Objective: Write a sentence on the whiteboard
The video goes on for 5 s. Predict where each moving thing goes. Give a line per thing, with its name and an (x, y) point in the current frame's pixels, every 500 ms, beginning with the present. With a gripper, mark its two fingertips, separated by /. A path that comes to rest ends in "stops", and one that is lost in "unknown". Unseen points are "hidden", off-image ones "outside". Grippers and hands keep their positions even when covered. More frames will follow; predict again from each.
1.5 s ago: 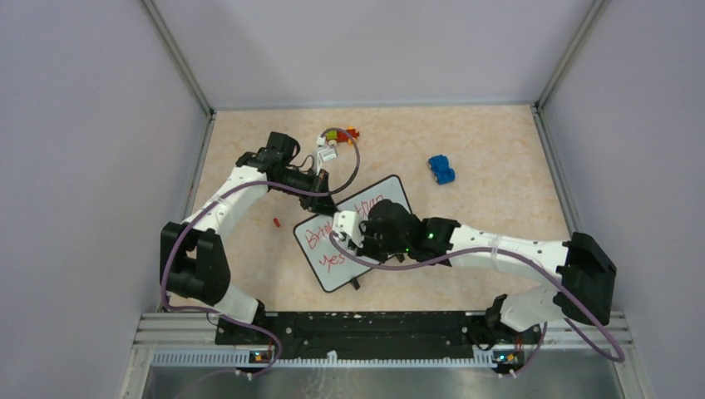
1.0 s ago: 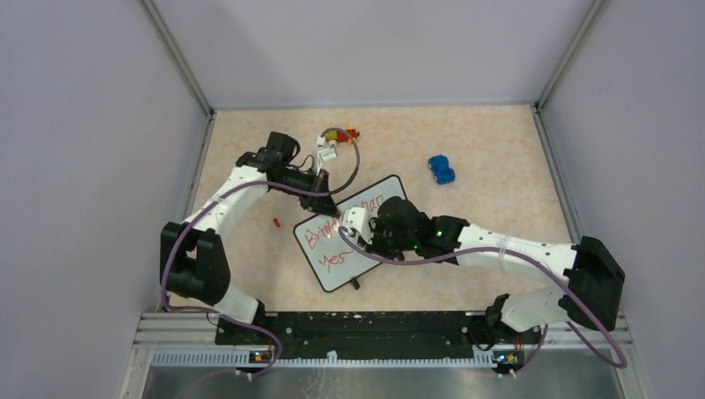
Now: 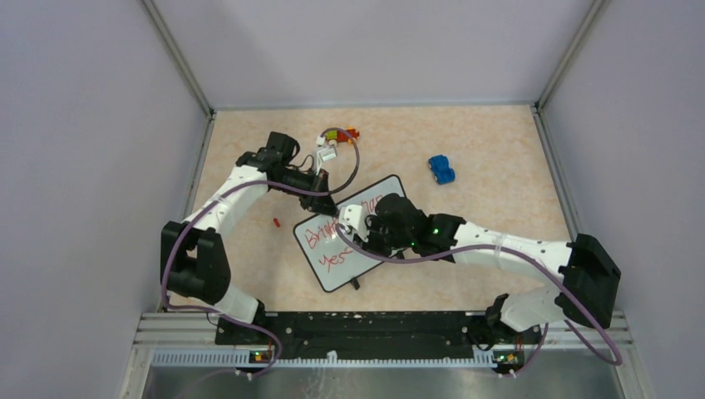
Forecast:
white marker pen: (362, 247) (366, 249) (369, 251) (372, 251) (376, 243) (375, 243) (377, 246) (382, 245) stops
robot's right gripper: (360, 246)/(360, 244) (365, 254)/(365, 252) (369, 247)/(370, 245) (369, 247)/(370, 245) (375, 239)/(375, 238) (368, 241)/(369, 239) (373, 247)/(373, 245) (376, 241)/(377, 239) (376, 237)/(377, 235) (380, 240)/(381, 239) (381, 243)/(381, 241)

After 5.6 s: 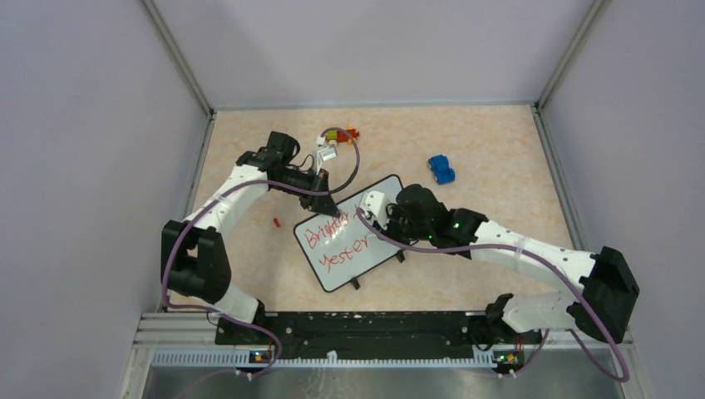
white marker pen: (388, 236) (394, 236) (393, 234) (392, 234) (393, 238) (394, 233) (396, 228) (398, 235) (401, 237) (403, 228) (401, 227)
robot's right gripper: (380, 233)/(381, 232) (385, 233)/(386, 231) (388, 231)/(388, 229) (385, 233)/(386, 231) (387, 241)/(387, 239) (388, 232)/(389, 230) (387, 222)/(388, 220) (391, 237)/(391, 235) (395, 234)/(396, 233) (396, 226)/(396, 225) (392, 227)/(393, 226)

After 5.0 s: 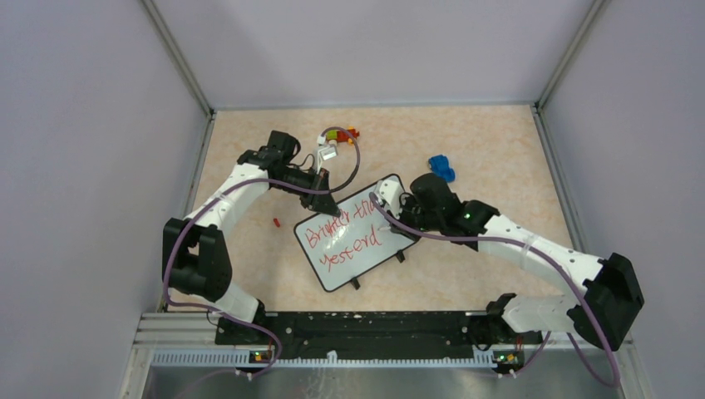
white marker pen: (401, 227) (401, 227) (402, 226) (403, 228) (406, 234) (407, 227) (407, 224) (410, 227) (415, 219) (415, 222) (414, 230)
robot's right gripper: (392, 227)/(393, 225) (394, 235)/(395, 233) (396, 226)/(396, 225) (395, 224)/(395, 222) (400, 233)/(401, 231) (400, 223)/(401, 221) (402, 221)/(402, 219) (404, 224)/(405, 222) (407, 216)/(408, 215) (407, 216)/(408, 215) (410, 230)/(411, 229)

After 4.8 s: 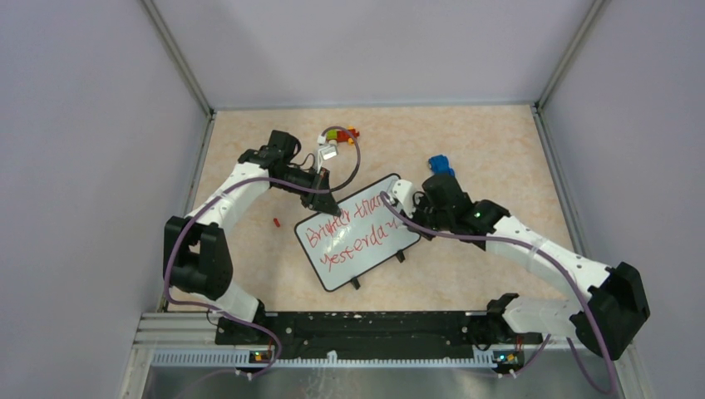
white marker pen: (415, 226) (410, 238) (418, 235) (423, 233) (423, 233) (416, 224) (404, 211) (394, 208) (389, 212) (390, 213) (394, 203)
robot's left gripper: (342, 214)/(342, 214) (342, 214)/(342, 214) (342, 214)/(342, 214) (342, 214)/(342, 214) (342, 214)/(342, 214) (338, 203)/(344, 207) (281, 174)/(293, 180) (269, 212)/(281, 219) (272, 211)/(282, 219) (273, 220)/(281, 227) (276, 223)/(278, 224)
robot's right gripper: (410, 226)/(410, 224) (403, 237)/(404, 236) (405, 230)/(405, 228) (419, 230)/(420, 229) (417, 230)/(418, 229) (408, 225)/(409, 223) (396, 208)/(396, 206) (391, 207)/(392, 206) stops

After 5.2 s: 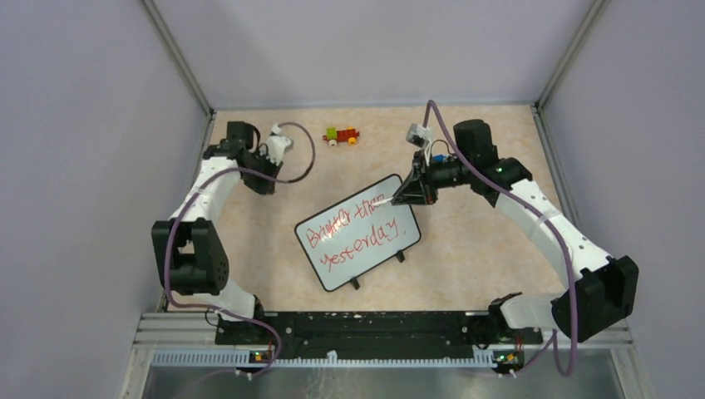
white marker pen: (395, 198) (393, 183) (389, 168) (378, 168) (373, 168) (370, 169) (370, 170) (370, 170) (366, 168) (362, 164) (360, 164)
red marker cap: hidden hidden (332, 182) (334, 179) (333, 172) (334, 170) (334, 171) (336, 173) (337, 172) (338, 165) (336, 165)
robot's left gripper: (270, 190)/(272, 191) (289, 124)/(291, 126) (331, 182)/(330, 184) (334, 180)/(334, 182) (332, 171)/(332, 172) (332, 170)/(332, 171) (333, 172)/(333, 173) (335, 174)/(335, 175) (337, 174)/(337, 175) (338, 168)/(338, 169) (338, 168)/(338, 168)
robot's right gripper: (392, 199)/(393, 198) (398, 171)/(399, 170) (389, 169)/(388, 168) (378, 169)/(377, 169) (373, 168)/(373, 168) (370, 170)/(370, 170) (370, 171)/(370, 171) (370, 172)/(369, 171) (368, 169)/(367, 169) (353, 166)/(353, 166) (351, 166)/(351, 166)

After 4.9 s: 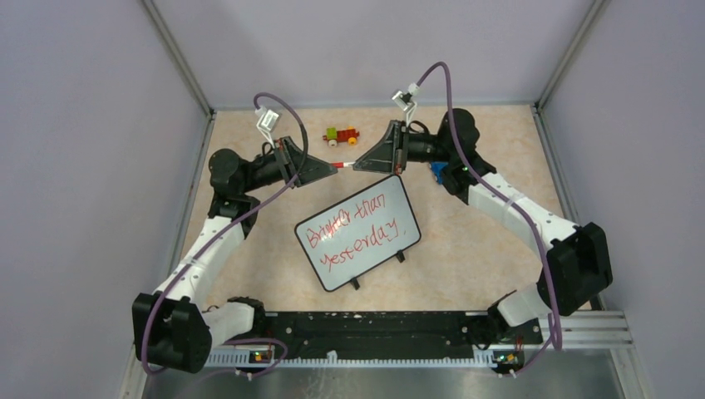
white marker pen: (360, 164) (359, 162) (357, 165) (361, 171) (407, 149) (457, 179) (480, 194) (477, 210) (471, 220) stops
red marker cap: (336, 165) (335, 164) (333, 168) (338, 173) (387, 148) (442, 181) (469, 195) (466, 199) (460, 204) stops
robot's left gripper: (338, 168)/(338, 168) (338, 167)/(338, 167) (338, 171)/(338, 172) (338, 170)/(340, 175) (320, 156)/(334, 162) (300, 154)/(323, 162) (298, 159)/(320, 166) (297, 162)/(319, 168) (296, 162)/(319, 167) (281, 158)/(305, 162) (241, 174)/(266, 174)
robot's right gripper: (352, 166)/(352, 166) (349, 165)/(349, 165) (345, 168)/(346, 168) (346, 175)/(346, 174) (407, 149)/(407, 148) (466, 179)/(468, 178) (476, 194)/(478, 194) (475, 199)/(477, 198) (470, 217)/(479, 212) (456, 197)/(479, 185) (467, 173)/(492, 166)

